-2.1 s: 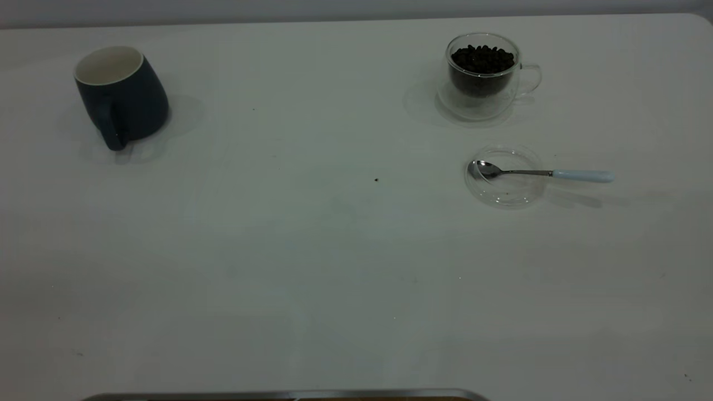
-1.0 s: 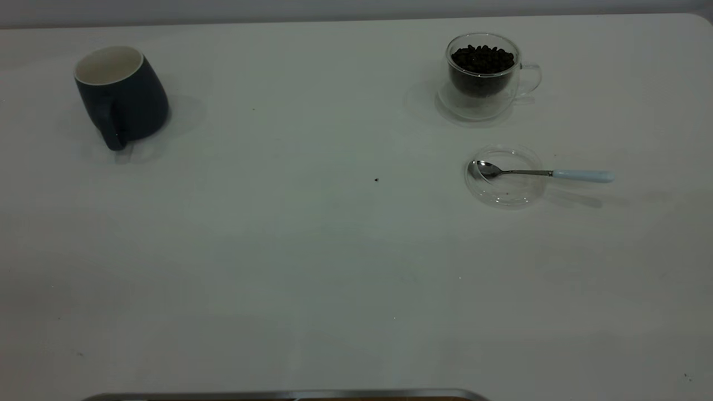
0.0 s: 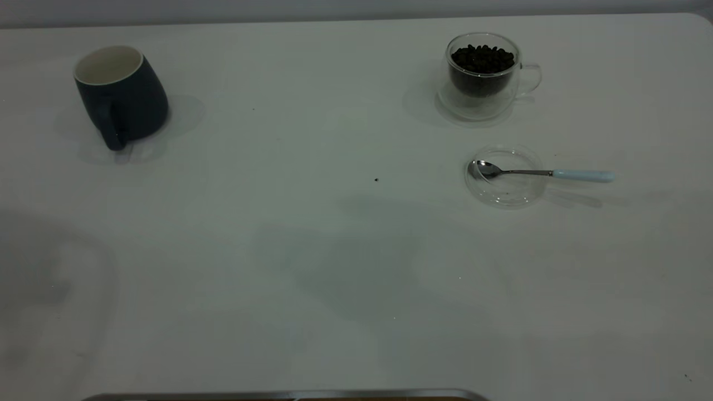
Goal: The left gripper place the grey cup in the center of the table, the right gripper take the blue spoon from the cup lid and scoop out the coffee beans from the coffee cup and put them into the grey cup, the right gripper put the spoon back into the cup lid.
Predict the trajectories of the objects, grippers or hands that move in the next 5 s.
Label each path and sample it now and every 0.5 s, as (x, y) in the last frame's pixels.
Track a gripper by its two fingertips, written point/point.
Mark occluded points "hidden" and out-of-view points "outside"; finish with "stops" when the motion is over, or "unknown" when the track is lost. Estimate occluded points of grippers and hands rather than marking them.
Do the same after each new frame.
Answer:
dark grey mug: (121, 97) (121, 97) (121, 97) (121, 97) (164, 92) (236, 95) (295, 108) (303, 111) stops
robot's left gripper: outside outside outside (54, 32)/(61, 70) (128, 42)/(128, 81) (237, 51)/(235, 91) (287, 23)/(287, 68) outside outside outside outside

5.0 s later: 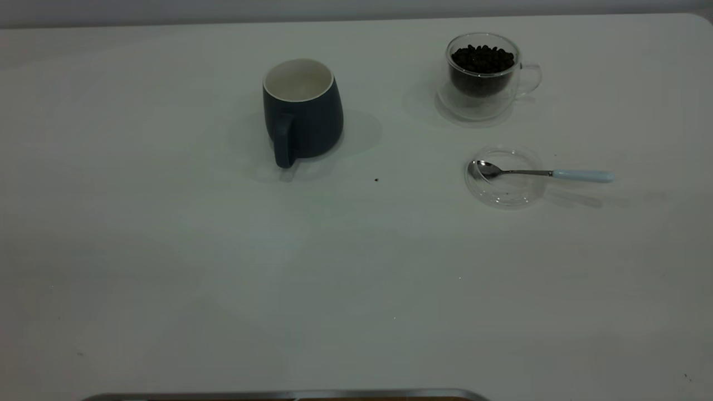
robot's right gripper: outside outside outside outside outside outside outside outside outside outside (612, 61)/(669, 116)

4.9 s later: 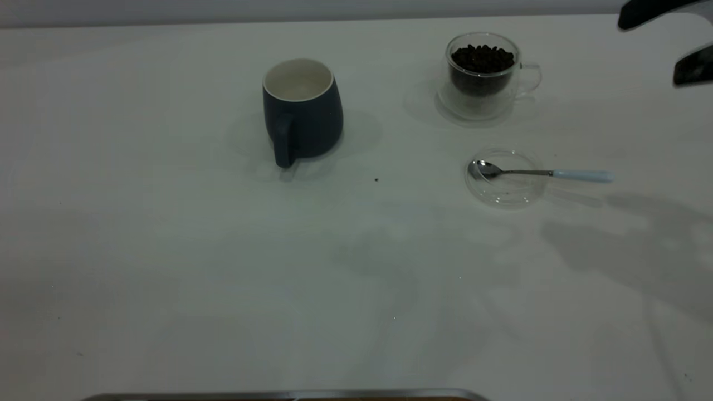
blue-handled spoon: (540, 173) (540, 173) (540, 173) (540, 173) (540, 173) (538, 171) (531, 166) (532, 161) (550, 116) (559, 24) (542, 29)
robot's right gripper: (622, 44)/(678, 98) (584, 128)/(631, 183) (580, 180)/(622, 228) (565, 188)/(601, 232) (557, 184)/(590, 221) (552, 184)/(580, 216) (554, 185)/(570, 205) (563, 177)/(568, 184) (590, 122)/(594, 128) (604, 12)/(608, 17) (568, 31)/(574, 33)

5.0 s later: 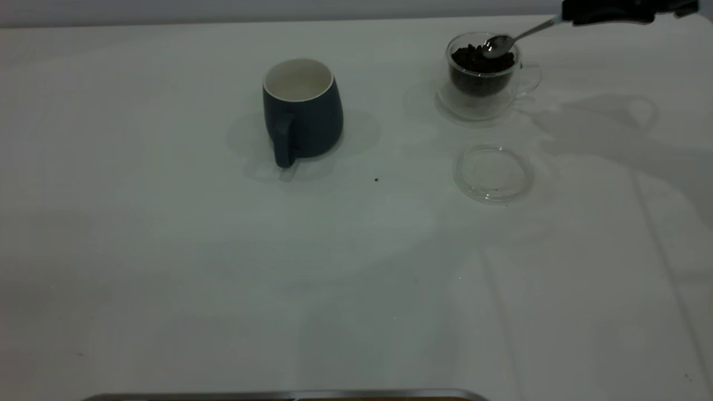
blue-handled spoon: (540, 29) (525, 46) (527, 40) (532, 40) (535, 47) (535, 54) (531, 52) (536, 56) (539, 49) (542, 42) (532, 33)
robot's right gripper: (566, 34)/(571, 36) (545, 56)/(550, 59) (554, 46)/(558, 51) (562, 54)/(564, 60) (568, 59)/(570, 65) (563, 64)/(565, 70) (562, 65)/(565, 71) (564, 70)/(567, 77) (561, 69)/(563, 76) (573, 62)/(575, 70) (570, 46)/(571, 54)

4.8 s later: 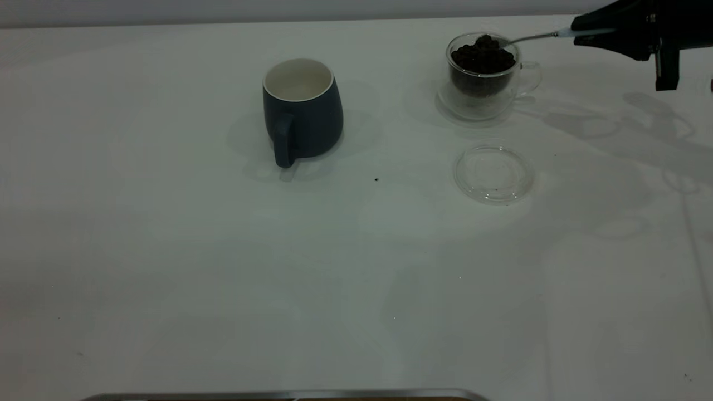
blue-handled spoon: (544, 37) (508, 27) (435, 34) (376, 46) (362, 59) (356, 47) (458, 53) (523, 114) (557, 153) (543, 159) (531, 165)
robot's right gripper: (572, 50)/(574, 58) (538, 42)/(539, 51) (449, 43)/(451, 52) (393, 67)/(396, 74) (384, 70)/(388, 73) (381, 52)/(385, 53) (509, 83)/(512, 90) (600, 149)/(604, 157) (586, 177)/(589, 184) (560, 181)/(563, 188) (544, 178)/(552, 195)

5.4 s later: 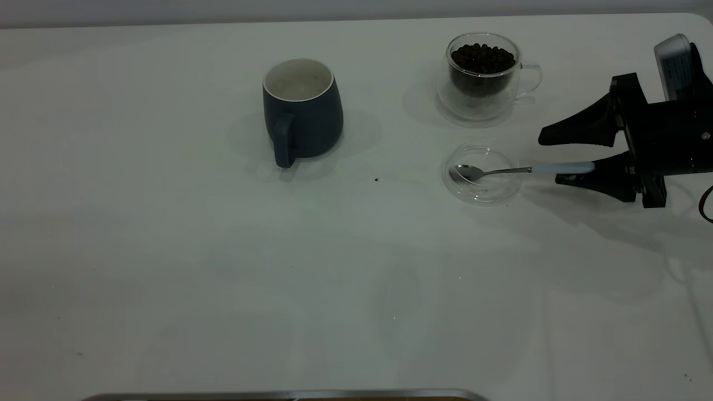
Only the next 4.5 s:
robot's right gripper: (538, 164)/(556, 201) (548, 158)/(570, 191) (594, 153)/(622, 183) outside outside outside outside outside outside outside

